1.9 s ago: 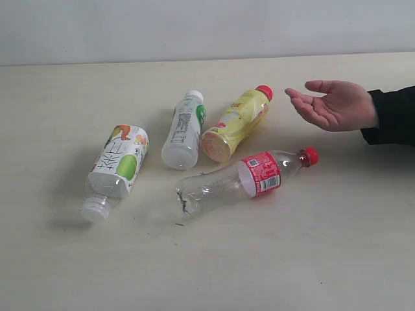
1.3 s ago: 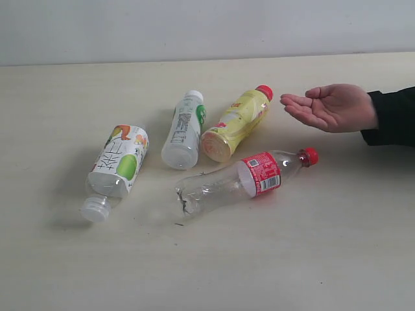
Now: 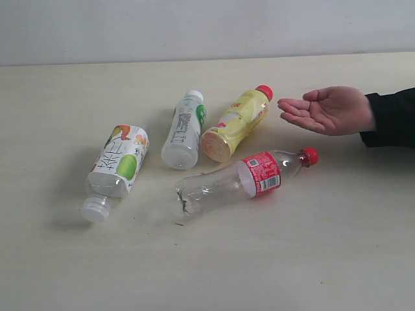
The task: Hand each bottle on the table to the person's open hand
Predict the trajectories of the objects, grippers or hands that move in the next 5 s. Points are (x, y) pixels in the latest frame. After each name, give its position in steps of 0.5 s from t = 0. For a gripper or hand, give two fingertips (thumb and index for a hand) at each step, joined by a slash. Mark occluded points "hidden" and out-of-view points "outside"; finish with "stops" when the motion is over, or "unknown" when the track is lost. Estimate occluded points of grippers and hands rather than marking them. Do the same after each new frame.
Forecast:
robot's left gripper: outside outside outside (45, 20)/(46, 20) (108, 85)/(109, 85) (134, 112)/(134, 112) (149, 134)/(150, 134) (207, 137)/(207, 137) (238, 169)/(261, 216) (234, 174)/(254, 221) (229, 188)/(246, 235)

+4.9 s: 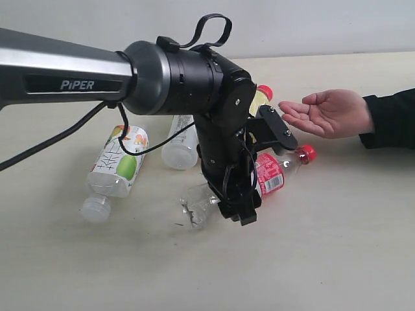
clear cola bottle with red label: (246, 185) (247, 187) (250, 190) (250, 180) (313, 128) (334, 115) (330, 103) (321, 104) (323, 108) (327, 111) (329, 114)
person's hand: (302, 100)/(279, 104) (301, 103)/(278, 107) (301, 102)/(278, 106) (301, 102)/(278, 106) (301, 102)/(278, 106) (301, 102)/(278, 107) (302, 102)/(279, 107) (303, 103)/(280, 108) (305, 103)/(282, 108) (308, 101)/(285, 106) (311, 99)/(287, 103)
robot's left gripper: (229, 187)/(247, 233) (225, 197)/(243, 243) (229, 206)/(241, 232) (233, 207)/(256, 228) (301, 169)/(340, 180) (367, 140)/(407, 132) (333, 134)/(363, 122) (330, 137)/(360, 126) (326, 144)/(371, 125) (324, 144)/(374, 124) (335, 134)/(392, 116)

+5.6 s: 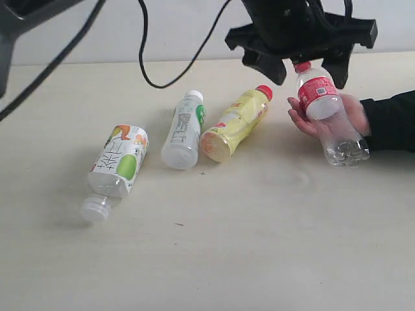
person's hand: (315, 97)/(289, 99) outside outside outside outside (302, 97)/(281, 98) stops
robot's left gripper: (297, 91)/(362, 94) (269, 11)/(336, 20) (191, 48)/(238, 76) (154, 63)/(202, 84) (155, 67)/(202, 86) (156, 67)/(203, 88) (177, 90)/(219, 109) (172, 118)/(209, 133) (177, 136)/(213, 150) (180, 138)/(209, 149) (174, 128)/(204, 139)

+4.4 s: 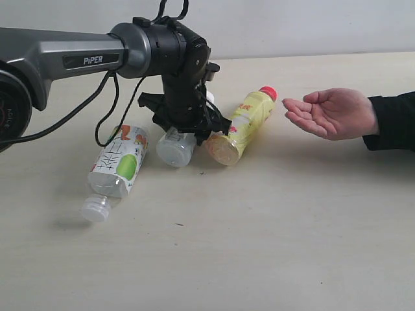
white bottle with green logo: (185, 130) (182, 128) (202, 113) (248, 102) (318, 86) (345, 86) (326, 104) (326, 107) (326, 111) stops
person's hand: (303, 98)/(283, 101) (303, 99)/(283, 102) (303, 99)/(283, 102) (304, 100)/(283, 103) (304, 100)/(283, 103) (305, 100)/(284, 104) (306, 101)/(284, 106) (306, 102)/(285, 108) (305, 102)/(281, 110) stops
robot's left gripper: (181, 138)/(209, 149) (175, 136)/(204, 148) (174, 98)/(209, 107) (234, 114)/(278, 121) (353, 73)/(412, 62) (337, 103)/(382, 86) (327, 126)/(367, 109) (327, 126)/(368, 109) (318, 128)/(380, 104) (314, 131)/(377, 108) (309, 110)/(380, 92)

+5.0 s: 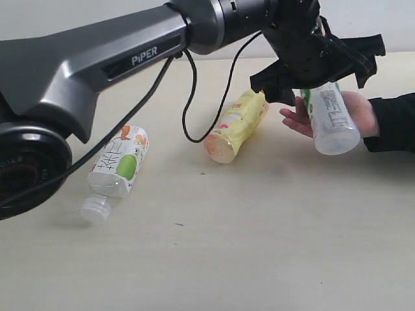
white bottle with green logo: (327, 112) (361, 109) (394, 106) hidden hidden hidden hidden hidden hidden hidden hidden
person's hand: (298, 98)/(280, 111) (331, 89)/(317, 98) (364, 81)/(353, 85) outside outside outside (305, 89)/(289, 89) (302, 93)/(285, 93) (301, 96)/(282, 96) (301, 96)/(282, 97) (300, 98)/(281, 99)
robot's left gripper: (309, 110)/(380, 92) (315, 75)/(402, 70) (302, 60)/(384, 78) (286, 42)/(368, 64) (229, 41)/(297, 79) (208, 58)/(236, 81) (184, 51)/(185, 51) (119, 100)/(123, 101) (98, 127)/(153, 149) (104, 150)/(156, 170) (112, 159)/(143, 172)

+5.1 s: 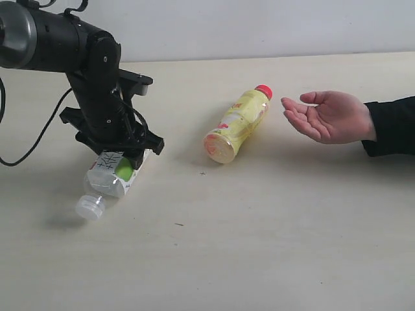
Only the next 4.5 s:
clear bottle with fruit label: (115, 168) (136, 159) (194, 140) (292, 119) (349, 102) (338, 93) (322, 101) (320, 108) stops
person's hand: (300, 98)/(281, 100) (299, 99)/(281, 101) (299, 100)/(280, 103) (299, 100)/(280, 104) (299, 100)/(280, 104) (300, 99)/(279, 104) (300, 100)/(279, 105) (300, 101)/(280, 108) (300, 101)/(276, 109) (299, 101)/(276, 108)
robot's left gripper: (112, 159)/(143, 172) (116, 150)/(148, 162) (175, 142)/(216, 156) (299, 97)/(366, 106) (361, 90)/outside (328, 89)/(379, 78) (310, 104)/(353, 93) (314, 115)/(356, 101) (308, 123)/(363, 105) (309, 118)/(366, 103)

